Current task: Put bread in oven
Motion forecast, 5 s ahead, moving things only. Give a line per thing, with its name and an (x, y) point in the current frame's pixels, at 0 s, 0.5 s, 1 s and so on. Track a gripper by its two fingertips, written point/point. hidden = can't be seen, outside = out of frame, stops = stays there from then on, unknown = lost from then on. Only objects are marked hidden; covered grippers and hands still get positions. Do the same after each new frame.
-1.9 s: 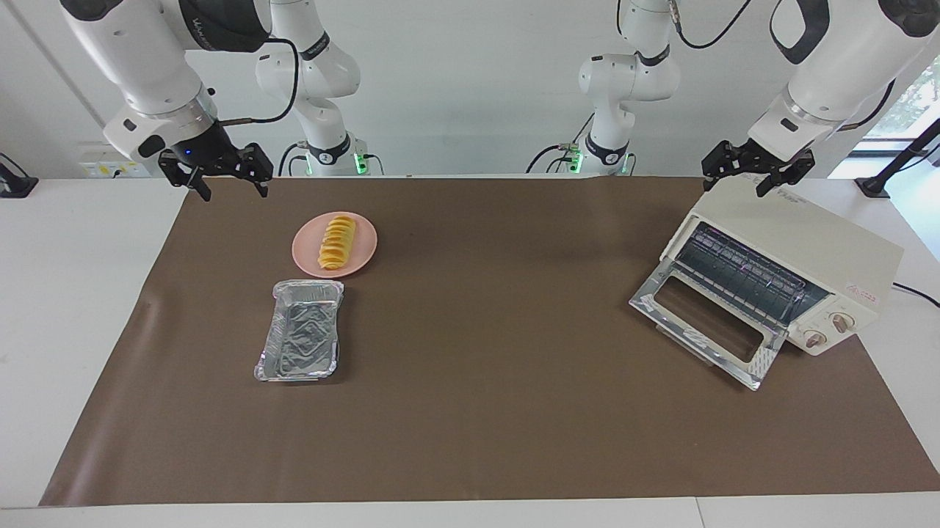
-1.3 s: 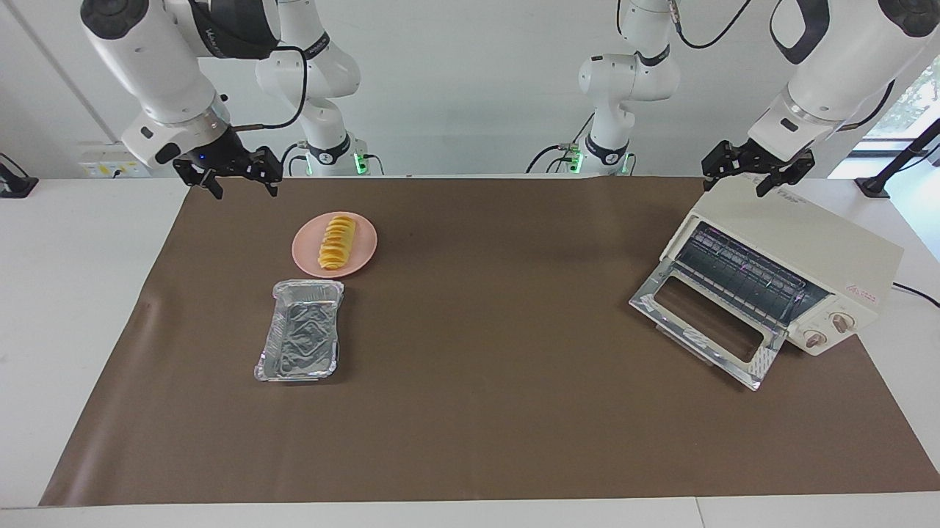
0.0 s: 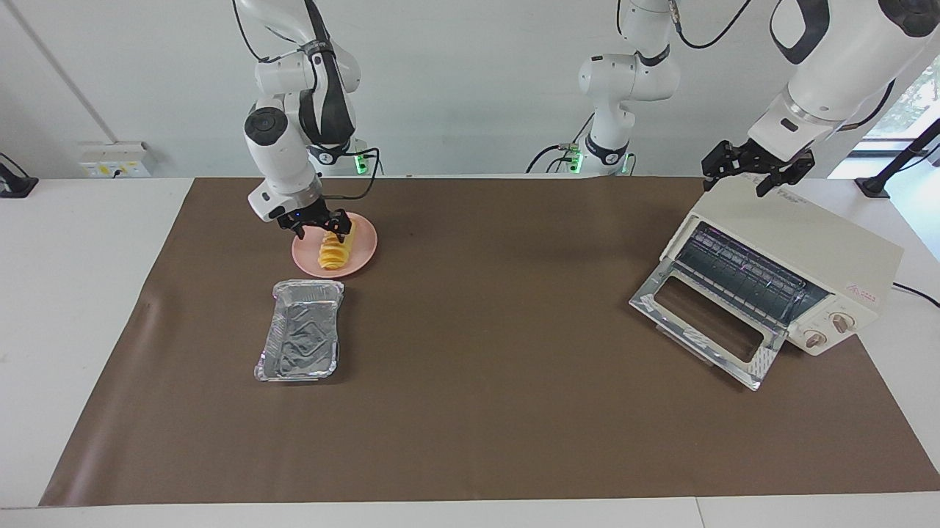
yellow ridged bread loaf: (338, 242) (338, 242) (338, 242) (334, 243) (323, 245) (311, 298) (308, 314) (319, 322) stops
robot's right gripper: (304, 238)/(341, 241) (310, 240)/(345, 245) (319, 243)/(346, 247) (330, 245)/(337, 246) (313, 248)/(317, 248) (303, 303)/(308, 303) (309, 328)/(313, 328) (306, 326)/(324, 325) (260, 322)/(303, 319) (257, 323)/(294, 321) (275, 326)/(279, 326)

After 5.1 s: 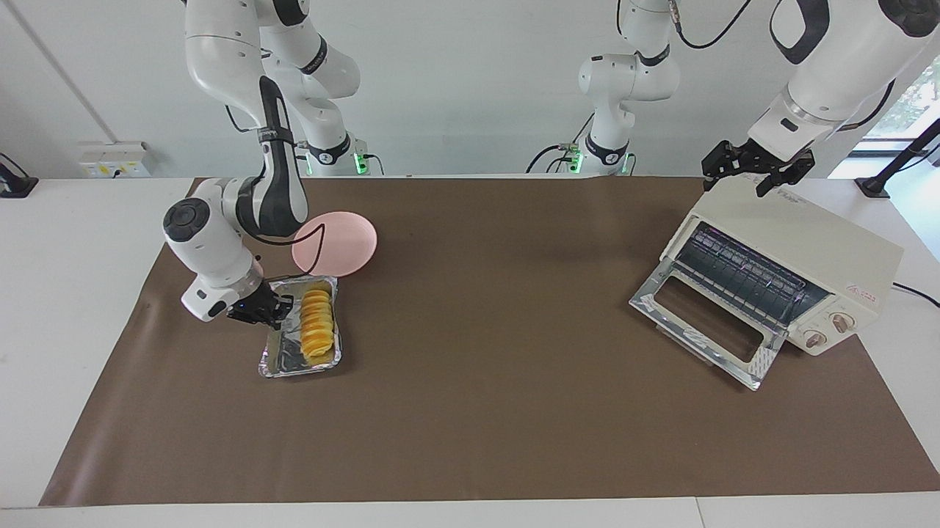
yellow ridged bread loaf: (317, 324) (354, 327) (422, 326) (493, 338) (492, 343) stops
aluminium foil tray: (301, 327) (340, 328) (410, 326) (481, 338) (480, 343) stops
robot's left gripper: (710, 187)/(759, 192) (710, 187)/(759, 192) (710, 187)/(759, 192) (710, 187)/(759, 192) (710, 187)/(759, 192) (710, 187)/(759, 192) (679, 198)/(729, 202) (552, 270)/(599, 269) (467, 320)/(511, 316) (435, 327)/(474, 323) (433, 330)/(463, 327)
robot's right gripper: (276, 327)/(277, 327) (317, 328)/(318, 328) (394, 325)/(395, 325) (456, 333)/(456, 333) (444, 336)/(454, 337) (387, 337)/(424, 343) (250, 275)/(298, 275) (207, 218)/(259, 218) (200, 212)/(252, 213) stops

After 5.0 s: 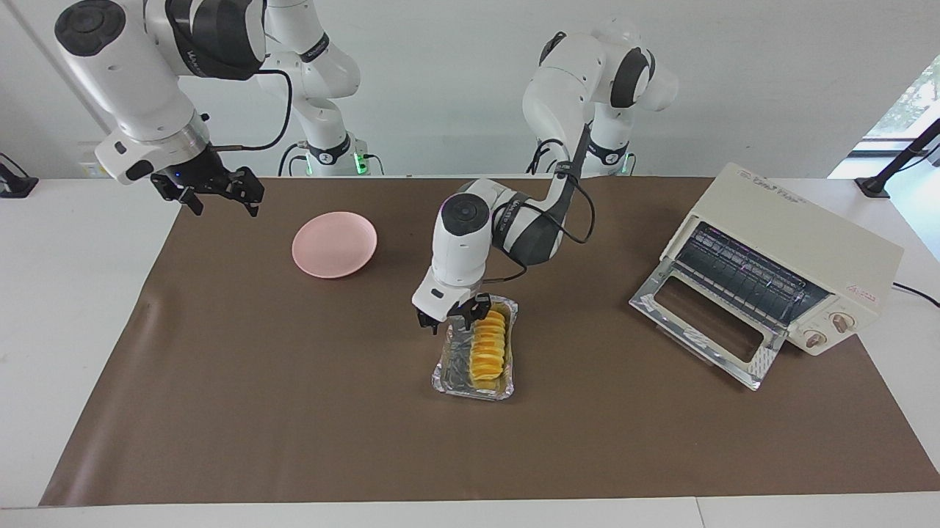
yellow ridged bread loaf: (489, 346) (489, 346) (488, 345) (503, 340) (575, 331) (671, 323) (723, 314) (746, 301) (749, 291) (738, 287) (734, 282)
aluminium foil tray: (477, 346) (477, 346) (477, 346) (497, 342) (573, 336) (670, 329) (725, 321) (747, 308) (750, 298) (740, 293) (737, 288)
robot's left gripper: (433, 330)/(462, 327) (428, 329)/(453, 326) (432, 335)/(450, 332) (456, 336)/(456, 336) (530, 327)/(530, 327) (652, 342)/(653, 341) (696, 342)/(697, 341) (722, 326)/(722, 325) (730, 301)/(731, 300) (701, 303)/(701, 302) (713, 294)/(714, 294)

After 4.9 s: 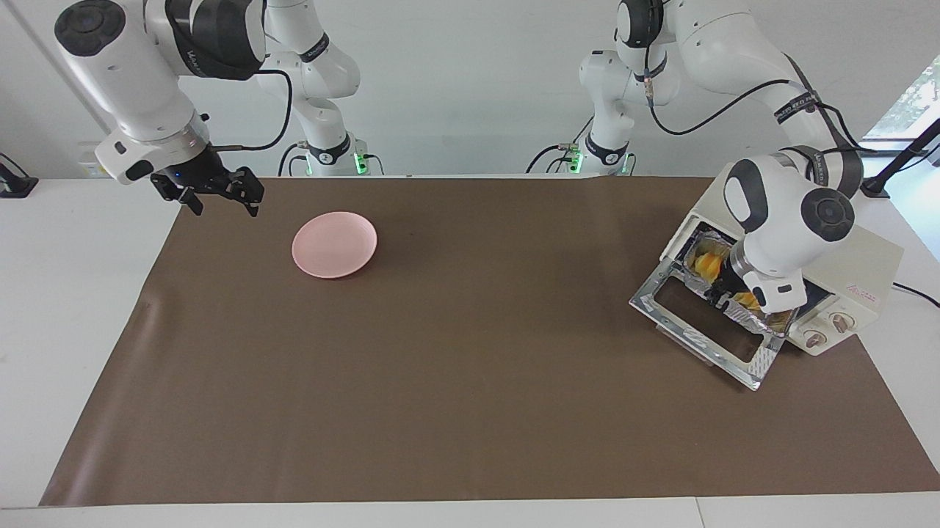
yellow ridged bread loaf: (733, 283) (741, 276) (742, 273) stops
aluminium foil tray: (736, 289) (744, 283) (743, 280) stops
robot's left gripper: (711, 296)/(712, 295) (721, 288)/(722, 288) (721, 284)/(722, 283) (716, 283)/(716, 282) (709, 288)/(719, 273) (709, 301)/(731, 269) (711, 302)/(737, 273) (711, 312)/(740, 283) (707, 250)/(748, 233) (711, 187)/(758, 185) (704, 185)/(753, 186)

